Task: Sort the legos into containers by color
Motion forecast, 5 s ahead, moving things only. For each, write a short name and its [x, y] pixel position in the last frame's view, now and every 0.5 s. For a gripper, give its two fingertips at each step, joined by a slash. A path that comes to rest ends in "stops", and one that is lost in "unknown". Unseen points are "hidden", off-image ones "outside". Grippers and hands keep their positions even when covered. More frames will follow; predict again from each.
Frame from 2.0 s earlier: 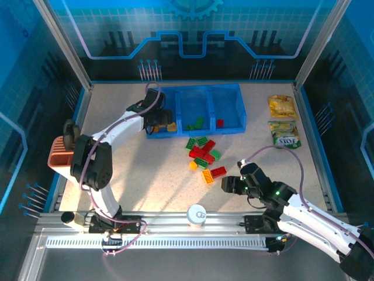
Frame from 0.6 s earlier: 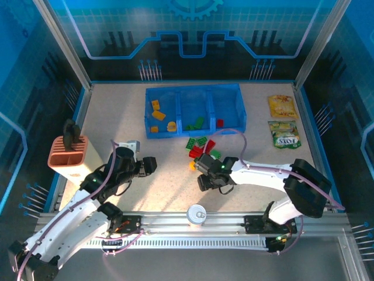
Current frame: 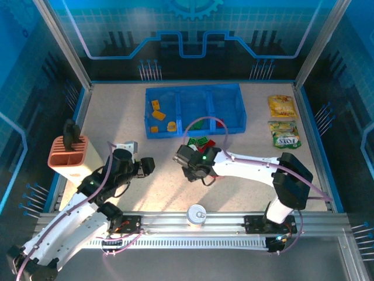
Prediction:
small yellow lego brick: hidden [193, 166] [193, 166] [193, 166] hidden hidden hidden hidden hidden hidden [155, 128]
robot's left gripper: [139, 162]/[152, 161] [137, 166]/[149, 165] [136, 167]/[148, 165] [151, 168]/[163, 168] [180, 162]/[192, 166] [189, 159]/[201, 163] [191, 161]/[200, 165] [188, 165]/[196, 168] [185, 159]/[191, 161] [159, 135]/[165, 134] [157, 119]/[167, 117]
robot's right gripper: [192, 173]/[196, 171] [159, 134]/[164, 132] [154, 126]/[167, 122] [174, 125]/[189, 121] [209, 171]/[222, 169] [221, 169]/[234, 169] [222, 171]/[235, 172] [222, 171]/[235, 172] [220, 171]/[233, 171] [219, 170]/[232, 171] [222, 172]/[234, 172]

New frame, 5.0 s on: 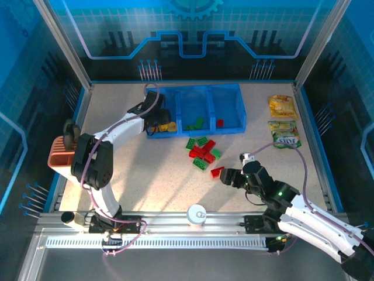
long green lego brick: [200, 164] [200, 164] [200, 165] [199, 169] [198, 173] [194, 162] [192, 145] [196, 121] hidden [191, 115] [191, 115]
robot's left gripper: [157, 119]/[166, 117] [156, 120]/[171, 118] [155, 161]/[169, 162] [155, 169]/[169, 170] [154, 169]/[168, 169] [153, 169]/[166, 169] [153, 169]/[166, 171] [154, 173]/[167, 175] [158, 170]/[173, 174] [172, 152]/[187, 153] [181, 142]/[194, 144]
robot's right gripper: [222, 172]/[234, 172] [224, 169]/[238, 170] [205, 157]/[219, 154] [196, 163]/[208, 159] [190, 171]/[200, 166] [191, 173]/[195, 171] [189, 130]/[193, 129] [190, 117]/[196, 116] [189, 115]/[201, 113] [210, 136]/[223, 134] [227, 151]/[239, 150]

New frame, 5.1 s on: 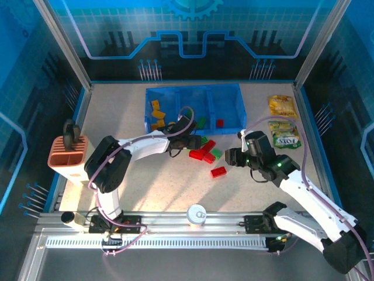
robot's left gripper: [183, 141]/[196, 142] [184, 143]/[196, 145] [185, 143]/[193, 144] [183, 145]/[189, 146] [192, 121]/[199, 123] [190, 112]/[198, 113] [184, 109]/[198, 111] [175, 138]/[189, 142] [164, 163]/[178, 166] [160, 167]/[173, 170] [157, 169]/[170, 171]
robot's right gripper: [228, 153]/[240, 152] [229, 157]/[241, 156] [230, 158]/[242, 157] [230, 158]/[242, 157] [233, 163]/[244, 163] [235, 171]/[246, 171] [231, 172]/[243, 172] [223, 163]/[235, 164] [214, 157]/[225, 158] [211, 152]/[220, 153] [213, 151]/[222, 152]

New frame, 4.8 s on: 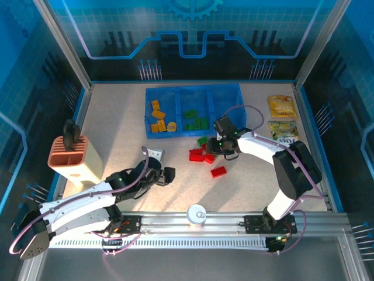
small green lego brick: [215, 155] [215, 155] hidden hidden [200, 107] stops
long red lego brick: [219, 172] [219, 172] [219, 172] [219, 172] [219, 172] [219, 172] hidden hidden hidden [234, 125] [233, 126]
robot's left gripper: [159, 167]/[172, 170] [156, 169]/[169, 171] [156, 170]/[169, 172] [158, 175]/[171, 178] [160, 175]/[174, 179] [181, 160]/[196, 163] [180, 158]/[196, 159] [172, 159]/[187, 160] [163, 168]/[179, 169] [163, 176]/[178, 178] [170, 166]/[187, 168]
robot's right gripper: [210, 150]/[220, 150] [214, 151]/[222, 151] [207, 131]/[215, 131] [190, 117]/[200, 116] [194, 117]/[210, 116] [215, 156]/[231, 155] [213, 171]/[231, 168] [214, 173]/[225, 170] [225, 129]/[236, 129] [223, 113]/[236, 114] [223, 110]/[242, 112]

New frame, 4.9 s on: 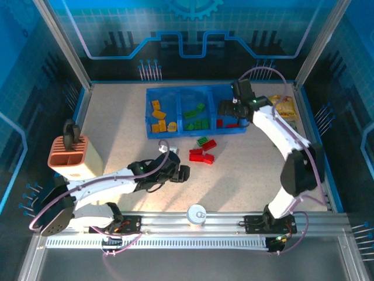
long red lego brick: [196, 157] hidden [195, 158] [178, 173] [178, 173] hidden hidden hidden hidden hidden [223, 120]
robot's left gripper: [169, 168]/[185, 171] [184, 156]/[200, 156] [186, 153]/[200, 153] [175, 163]/[188, 163] [171, 165]/[186, 165] [172, 172]/[183, 173] [174, 171]/[181, 172] [213, 119]/[220, 121] [220, 111]/[228, 113] [213, 112]/[226, 116] [174, 141]/[188, 144]
robot's right gripper: [223, 110]/[241, 111] [231, 141]/[250, 143] [233, 149]/[252, 152] [233, 149]/[251, 153] [232, 152]/[250, 155] [231, 154]/[249, 158] [230, 155]/[247, 158] [237, 158]/[255, 163] [238, 163]/[255, 167] [231, 163]/[249, 166] [205, 156]/[222, 155]

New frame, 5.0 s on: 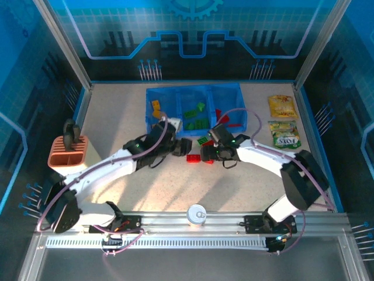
small red lego brick: [209, 159] [209, 159] hidden [227, 120] hidden [229, 118] [229, 118] hidden hidden [232, 112] [232, 112]
long red lego brick: [193, 158] [193, 158] [193, 158] [193, 158] [193, 158] hidden hidden hidden hidden hidden [217, 109]
robot's left gripper: [174, 140]/[189, 143] [150, 162]/[164, 163] [152, 170]/[166, 171] [155, 174]/[169, 176] [176, 162]/[193, 165] [187, 155]/[203, 159] [189, 158]/[196, 159] [199, 148]/[204, 150] [226, 106]/[231, 107] [218, 104]/[230, 107] [191, 128]/[206, 131]
robot's right gripper: [206, 155]/[222, 154] [206, 158]/[212, 157] [226, 114]/[233, 115] [219, 113]/[236, 114] [230, 120]/[250, 122] [241, 142]/[260, 145] [242, 144]/[260, 148] [243, 144]/[261, 149] [247, 147]/[265, 152] [246, 154]/[264, 158] [227, 154]/[246, 154]

